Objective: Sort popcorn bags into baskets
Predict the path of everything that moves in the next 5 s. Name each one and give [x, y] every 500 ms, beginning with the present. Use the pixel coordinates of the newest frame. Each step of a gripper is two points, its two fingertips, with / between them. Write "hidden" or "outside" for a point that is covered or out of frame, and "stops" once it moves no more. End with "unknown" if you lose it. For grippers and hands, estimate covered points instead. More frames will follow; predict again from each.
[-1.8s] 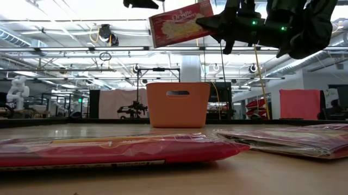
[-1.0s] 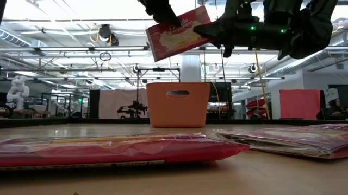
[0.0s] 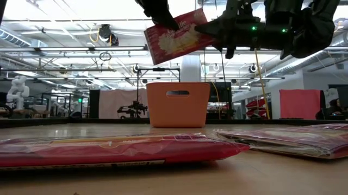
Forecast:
red popcorn bag: [178, 36] [173, 45] [167, 53] [165, 58] [170, 55] [174, 61] [177, 69] [177, 77] [178, 82] stops
robot's left gripper: [177, 30]/[177, 30] [171, 38]/[171, 38] [167, 46]/[167, 45] [165, 51]/[165, 51] [171, 48]/[170, 47] [171, 48]/[171, 47] [154, 47]/[159, 45] [146, 50]/[150, 47] [153, 53]/[158, 49] [156, 50]/[160, 46] [157, 49]/[161, 44]
robot's right gripper: [195, 29]/[197, 35] [203, 31]/[207, 37] [201, 6]/[203, 9] [181, 35]/[182, 35] [182, 41]/[182, 42] [184, 45]/[184, 45] [185, 56]/[185, 57] [188, 66]/[189, 66] [192, 69]/[192, 70] [192, 75]/[192, 76] [190, 81]/[190, 83]

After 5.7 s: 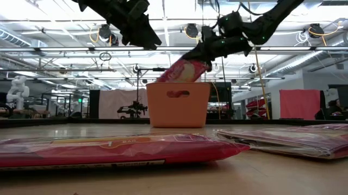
red popcorn bag: [181, 80] [184, 88] [188, 98] [188, 102] [188, 106] stops
robot's left gripper: [157, 49]/[161, 45] [159, 45]/[164, 40] [161, 42]/[165, 36] [161, 42]/[165, 36] [162, 40]/[166, 34] [162, 41]/[166, 35] [162, 41]/[166, 35] [162, 44]/[166, 38] [164, 40]/[167, 34] [166, 38]/[170, 31] [167, 35]/[171, 28]
robot's right gripper: [182, 58]/[182, 58] [188, 67]/[188, 67] [191, 82]/[192, 83] [194, 81]/[197, 85] [188, 90]/[190, 94] [186, 95]/[186, 99] [197, 97]/[196, 101] [207, 87]/[210, 94] [214, 87]/[220, 95] [216, 93]/[222, 105] [207, 86]/[212, 98]

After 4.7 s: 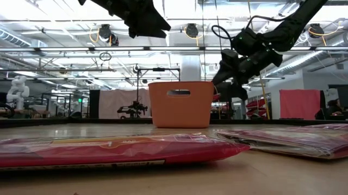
red popcorn bag: [190, 107] [188, 107] [185, 97] [187, 81] [193, 69] [195, 60] [184, 53] [169, 48] [161, 42] [160, 44] [161, 50]
robot's left gripper: [167, 37]/[170, 30] [168, 33]/[171, 26] [167, 34]/[171, 28] [163, 42]/[169, 37] [171, 63]/[178, 59] [189, 67]/[192, 63] [182, 71]/[182, 71] [158, 57]/[158, 57] [152, 51]/[152, 51] [151, 53]/[151, 53] [153, 51]/[153, 51]
robot's right gripper: [209, 85]/[214, 98] [204, 90]/[207, 98] [200, 85]/[200, 85] [195, 53]/[195, 53] [198, 39]/[198, 39] [197, 27]/[197, 27] [199, 33]/[199, 33] [202, 31]/[205, 38] [180, 16]/[183, 21] [164, 33]/[166, 35] [169, 40]/[169, 40]

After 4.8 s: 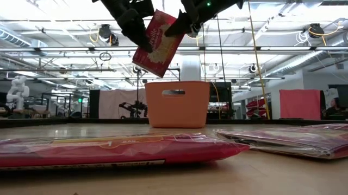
red popcorn bag: [160, 44] [163, 57] [187, 49] [187, 62] [187, 75] [188, 89] [189, 94] [190, 99] [190, 102] [189, 104] [189, 106]
robot's left gripper: [152, 52]/[152, 52] [145, 43]/[150, 41] [143, 40]/[148, 37] [139, 59]/[142, 58] [139, 83]/[142, 84] [148, 90]/[151, 90] stops
robot's right gripper: [166, 34]/[166, 34] [170, 46]/[171, 46] [194, 43]/[194, 43] [190, 58]/[190, 59] [190, 69]/[191, 69] [191, 76]/[193, 79] [189, 84]/[193, 90] [201, 85]/[206, 89] [228, 80]/[232, 83] [217, 79]/[217, 79] [221, 89]/[217, 82]

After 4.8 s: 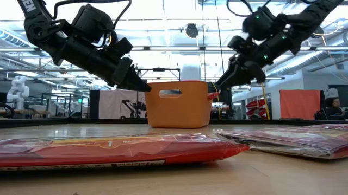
red popcorn bag: [189, 106] [189, 106] [189, 106] [187, 105] [183, 101] [180, 97] hidden hidden hidden hidden hidden
orange plastic basket: [178, 105] [178, 105] [178, 105] [179, 105] [179, 105] [179, 105] [179, 105] [179, 105] [179, 105] [174, 105] [170, 105]
robot's right gripper: [219, 86]/[216, 83] [222, 85]/[220, 77] [218, 97]/[214, 88] [212, 97]/[211, 96] [200, 81]/[200, 81] [190, 70]/[190, 70] [191, 71]/[191, 71] [210, 76]/[209, 73] [217, 95]/[217, 95] [207, 111]/[207, 111] [203, 109]/[203, 109]

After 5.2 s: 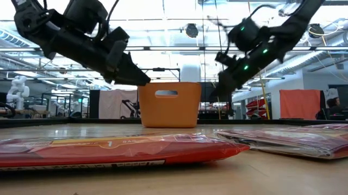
red popcorn bag: [114, 151] [114, 151] [114, 151] [114, 151] [114, 151] [119, 151] [134, 149] [131, 132] [146, 99] [154, 77] [154, 74]
robot's left gripper: [147, 84]/[151, 81] [143, 86]/[148, 85] [143, 87]/[148, 86] [144, 86]/[149, 84] [131, 74]/[130, 70] [39, 101]/outside [58, 166]/[15, 183] [95, 112]/[94, 112] [131, 43]/[131, 43] [149, 35]/[149, 35] [153, 17]/[153, 17]
robot's right gripper: [209, 98]/[209, 98] [196, 86]/[196, 86] [199, 95]/[199, 95] [199, 91]/[199, 91] [216, 79]/[216, 79] [228, 45]/[228, 45] [229, 36]/[229, 36] [228, 44]/[228, 44] [222, 52]/[221, 54] [191, 63]/[192, 74] [187, 66]/[184, 84]

